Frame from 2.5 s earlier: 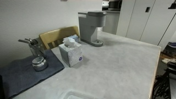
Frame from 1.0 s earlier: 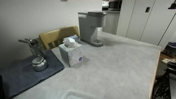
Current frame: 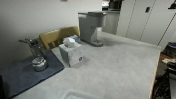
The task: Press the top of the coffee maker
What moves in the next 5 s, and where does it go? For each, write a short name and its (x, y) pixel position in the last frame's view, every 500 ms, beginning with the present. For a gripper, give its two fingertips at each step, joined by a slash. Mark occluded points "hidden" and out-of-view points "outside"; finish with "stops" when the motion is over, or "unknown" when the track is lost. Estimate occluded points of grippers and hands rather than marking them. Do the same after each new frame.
black robot gripper: (111, 2)/(123, 1) (106, 2)/(117, 2) (102, 2)/(112, 2) (100, 3)/(109, 4) (99, 3)/(107, 4) (99, 2)/(107, 3) (98, 4)/(106, 4) (99, 5)/(104, 5) (100, 7)/(101, 7) (100, 8)/(101, 8) (99, 10)/(101, 10)

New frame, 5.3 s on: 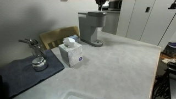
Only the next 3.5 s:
black robot gripper: (99, 10)/(100, 10) (99, 11)/(100, 11) (100, 12)/(101, 12) (100, 12)/(101, 12) (101, 12)/(102, 12) (99, 8)/(101, 8) (98, 5)/(100, 5) (97, 2)/(99, 2)

